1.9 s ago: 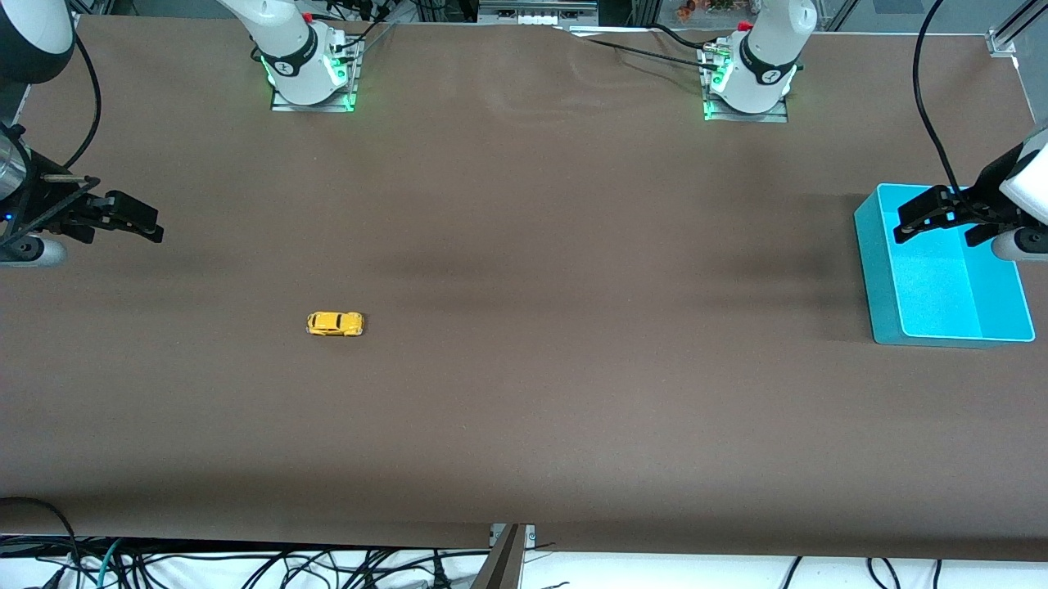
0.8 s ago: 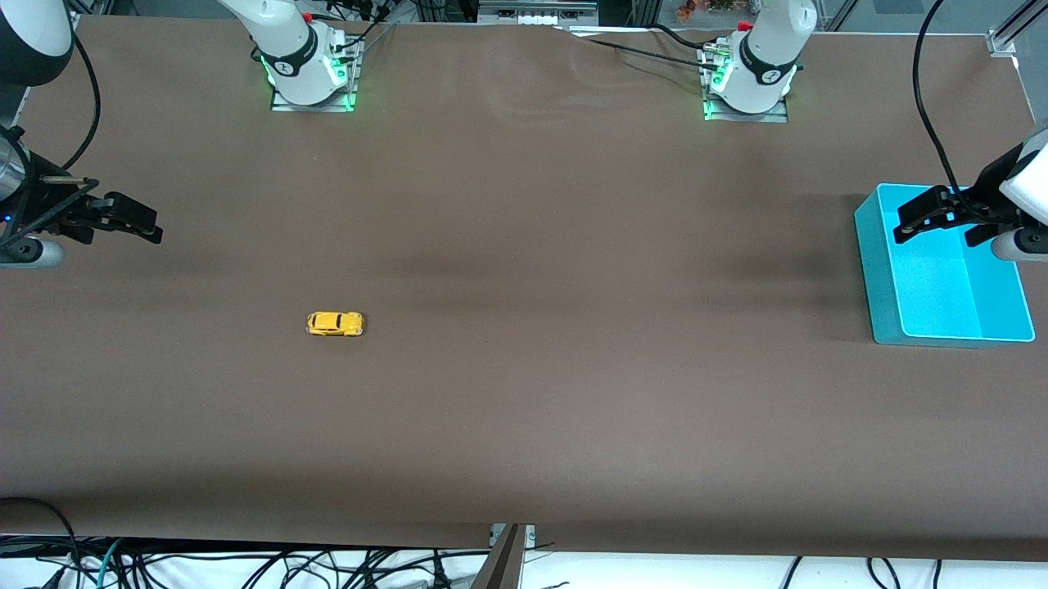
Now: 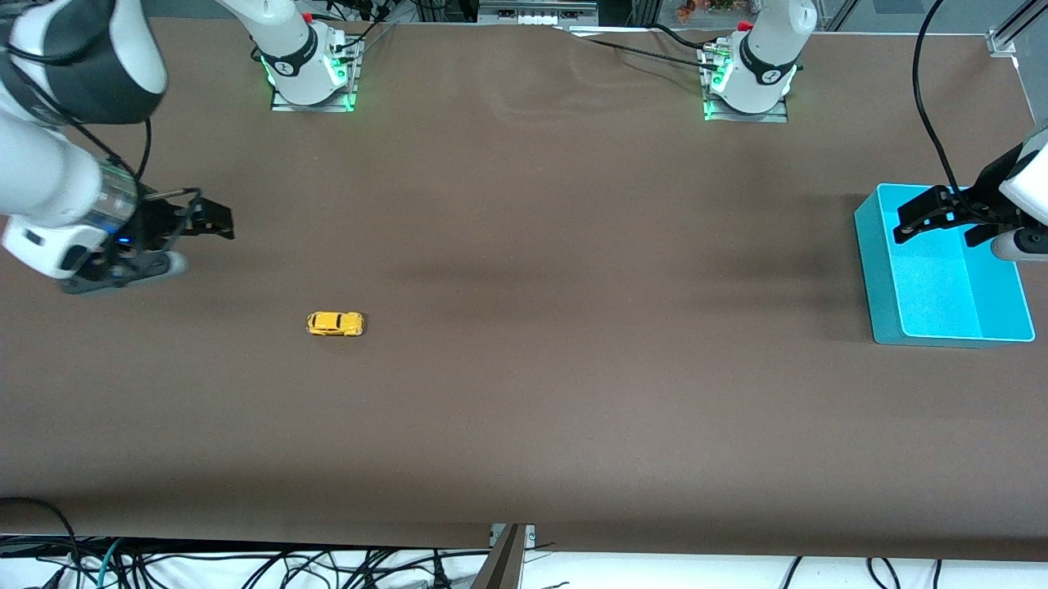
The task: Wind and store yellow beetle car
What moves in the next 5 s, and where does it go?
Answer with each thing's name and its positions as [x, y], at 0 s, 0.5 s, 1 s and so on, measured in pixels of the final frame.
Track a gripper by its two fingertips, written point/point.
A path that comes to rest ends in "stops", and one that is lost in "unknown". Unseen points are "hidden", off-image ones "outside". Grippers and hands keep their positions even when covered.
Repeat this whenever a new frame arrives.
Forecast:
yellow toy beetle car: [336, 324] [336, 324] [336, 324] [336, 324] [336, 324] [336, 323] [336, 321] [333, 321] [314, 322] [292, 323] [271, 324]
robot's right gripper: [170, 247]/[228, 233] [248, 294]/[284, 253] [285, 328]/[304, 283] [309, 332]/[322, 290] [325, 331]/[333, 293] [329, 334]/[334, 298] [332, 329]/[334, 309] [330, 330]/[332, 309] [308, 332]/[310, 311] [284, 334]/[286, 313] [264, 335]/[267, 314]

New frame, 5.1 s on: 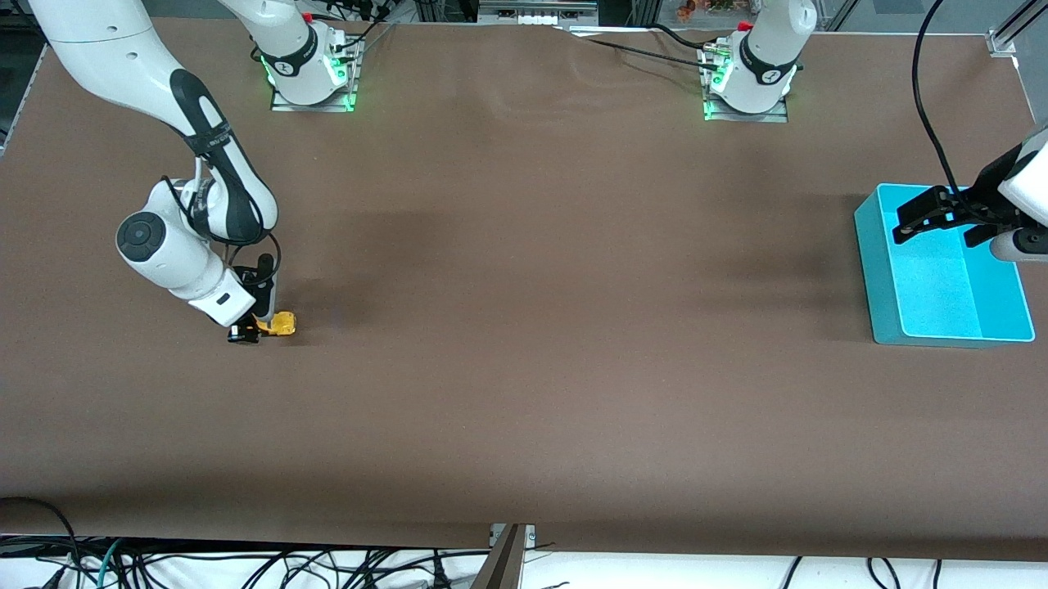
yellow toy beetle car: [268, 324] [283, 323] [402, 317] [555, 308] [707, 299] [791, 293] [803, 293] stops
robot's left gripper: [898, 237]/[964, 239] [898, 237]/[964, 239] [898, 237]/[964, 239] [898, 237]/[964, 239] [901, 237]/[967, 239] [923, 236]/[989, 235] [920, 241]/[980, 231] [882, 268]/[925, 241] [849, 283]/[871, 243] [827, 295]/[831, 253] [812, 310]/[806, 271]
robot's right gripper: [263, 335]/[265, 314] [257, 340]/[260, 311] [248, 353]/[251, 310] [242, 357]/[250, 313] [221, 350]/[245, 304] [188, 331]/[234, 292] [171, 315]/[224, 280] [122, 312]/[184, 276] [94, 286]/[163, 260] [77, 245]/[147, 233] [82, 244]/[150, 239]

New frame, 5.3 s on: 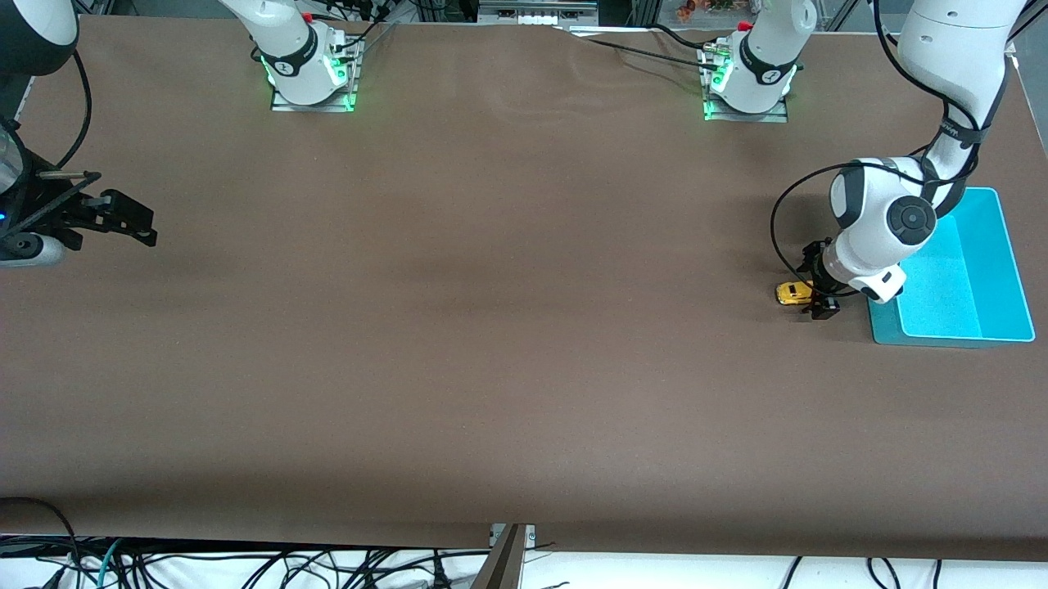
yellow toy beetle car: [804, 293] [856, 282] [908, 270] [937, 260] [929, 250] [920, 241] stops
robot's left gripper: [806, 311]/[800, 273] [813, 308]/[808, 288] [880, 295]/[873, 273] [972, 259]/[965, 237] [958, 255]/[950, 235] [928, 250]/[920, 231] [924, 252]/[916, 229] [969, 258]/[959, 215] [1015, 281]/[1011, 227] [987, 299]/[996, 245] [985, 257]/[1027, 221]

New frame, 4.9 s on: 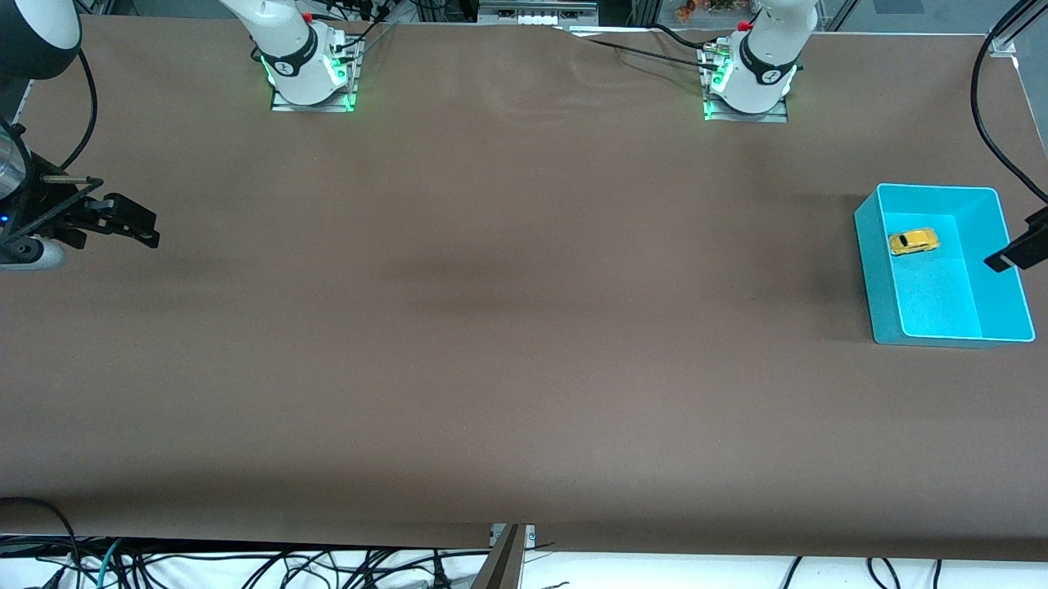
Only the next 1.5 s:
robot's left gripper: [991, 266]/[1028, 226] [950, 231]/[1004, 203] [905, 202]/[966, 184] [910, 196]/[972, 181]

